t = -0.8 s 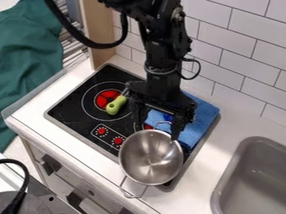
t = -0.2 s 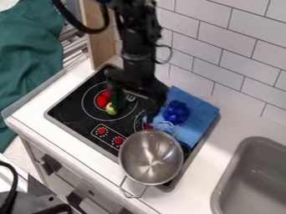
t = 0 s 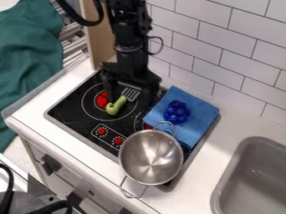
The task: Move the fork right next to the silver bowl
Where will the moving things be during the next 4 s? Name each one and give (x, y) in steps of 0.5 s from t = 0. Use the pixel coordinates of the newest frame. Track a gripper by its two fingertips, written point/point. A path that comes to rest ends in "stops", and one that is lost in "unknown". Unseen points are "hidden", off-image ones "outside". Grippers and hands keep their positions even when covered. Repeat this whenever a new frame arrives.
green-handled fork: (122, 101) (122, 101) (122, 101) (121, 101) (135, 105) (136, 115) (106, 134) (95, 135) (103, 125)
black robot gripper: (111, 101)/(143, 112) (110, 96)/(140, 106) (108, 96)/(135, 105) (109, 102)/(128, 109) (127, 106)/(139, 111) (127, 117)/(140, 122) (95, 139)/(109, 145) (82, 140)/(97, 146) (91, 129)/(105, 134)

